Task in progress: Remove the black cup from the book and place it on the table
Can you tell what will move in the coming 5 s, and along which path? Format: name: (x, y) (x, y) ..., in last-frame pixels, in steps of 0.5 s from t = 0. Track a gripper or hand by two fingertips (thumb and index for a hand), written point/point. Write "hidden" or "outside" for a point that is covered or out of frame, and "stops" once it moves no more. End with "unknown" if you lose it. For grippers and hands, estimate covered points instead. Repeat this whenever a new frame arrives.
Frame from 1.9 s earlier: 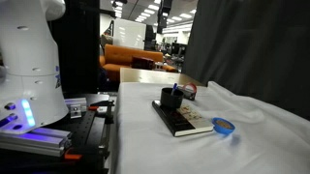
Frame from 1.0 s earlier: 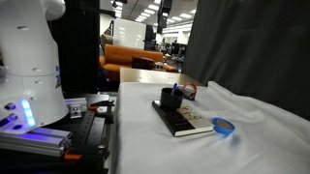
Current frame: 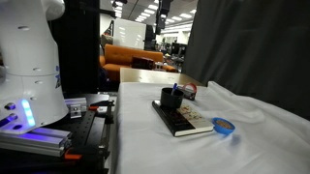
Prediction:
gripper: (163, 29)/(158, 34) (160, 30)/(155, 35) (159, 35)/(154, 39) (158, 36)/(152, 41) (168, 55)/(161, 57) (175, 66)/(167, 67) (175, 66)/(167, 67) (174, 70)/(166, 70) (175, 75)/(167, 74) (174, 74)/(165, 73) (168, 70)/(162, 68)

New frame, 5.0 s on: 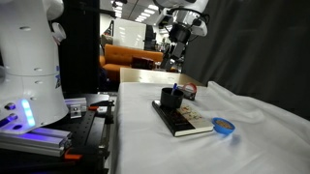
operator's hand: (55, 36)/(59, 44) (53, 33)/(61, 39) (52, 32)/(60, 38) (58, 30)/(68, 39) (58, 29)/(68, 37) (55, 30)/(64, 38) (54, 30)/(59, 36) (53, 30)/(57, 36) outside outside outside
gripper: (168, 70)/(162, 68) (165, 68)/(160, 66) (165, 68)/(160, 66) (164, 67)/(161, 66) (165, 70)/(164, 72) (165, 70)/(165, 72) (164, 70)/(164, 72) (160, 69)/(164, 76) (160, 69)/(164, 76) (159, 69)/(166, 77) (159, 72)/(170, 83)

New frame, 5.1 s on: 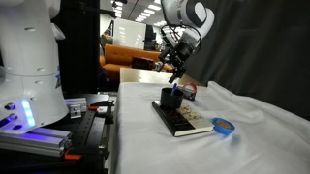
operator's hand: outside outside outside outside (58, 32)/(62, 39) (59, 32)/(65, 39) (62, 31)/(69, 39) (64, 31)/(73, 40) (60, 34)/(69, 40) (60, 33)/(70, 39) outside
gripper: (159, 72)/(170, 83) (159, 72)/(170, 83) (159, 73)/(171, 84) (161, 75)/(172, 86) (161, 75)/(172, 86) (165, 77)/(177, 85) (173, 79)/(186, 83) (176, 78)/(189, 81) stops

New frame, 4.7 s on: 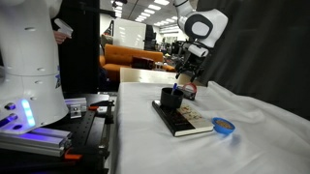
operator's hand: (61, 32)/(71, 38) outside outside outside outside outside (54, 32)/(61, 38) stops
gripper: (177, 79)/(191, 82) (179, 79)/(192, 82) (180, 84)/(195, 88) (177, 87)/(193, 91) (174, 87)/(191, 92) (173, 88)/(190, 92) (178, 81)/(194, 85) (183, 76)/(200, 78) (183, 76)/(199, 78) (184, 73)/(200, 75) (185, 70)/(201, 72)

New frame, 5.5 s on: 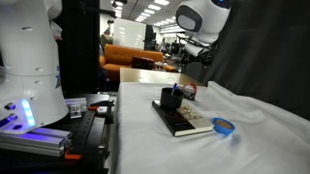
operator's hand: (54, 33)/(62, 40) (56, 36)/(65, 42) (56, 36)/(66, 43) (57, 36)/(66, 42) outside outside outside outside outside (55, 43)/(64, 50) (53, 43)/(62, 50)
gripper: (185, 69)/(201, 70) (185, 69)/(201, 70) (185, 65)/(201, 66) (184, 63)/(200, 64) (184, 66)/(199, 67) (184, 76)/(201, 78) (180, 81)/(198, 84) (172, 82)/(190, 87) (171, 83)/(188, 87) (172, 82)/(189, 86) (171, 78)/(188, 82)

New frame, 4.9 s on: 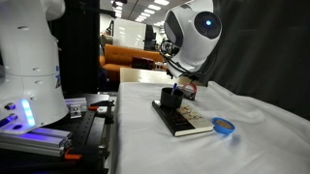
operator's hand: (53, 43)/(62, 50) (52, 44)/(61, 51) (53, 46)/(62, 53) (57, 44)/(67, 50) (61, 39)/(72, 45) (71, 41)/(83, 46) (75, 53)/(87, 57) (75, 53)/(87, 58) (77, 52)/(89, 58) (79, 50)/(93, 55) (80, 51)/(93, 57)
gripper: (172, 79)/(189, 82) (170, 74)/(187, 77) (169, 74)/(186, 76) (169, 77)/(186, 80) (170, 79)/(187, 82) (170, 79)/(187, 82) (165, 86)/(182, 89) (159, 92)/(175, 96) (159, 92)/(175, 96) (162, 95)/(179, 98) (164, 97)/(181, 100)

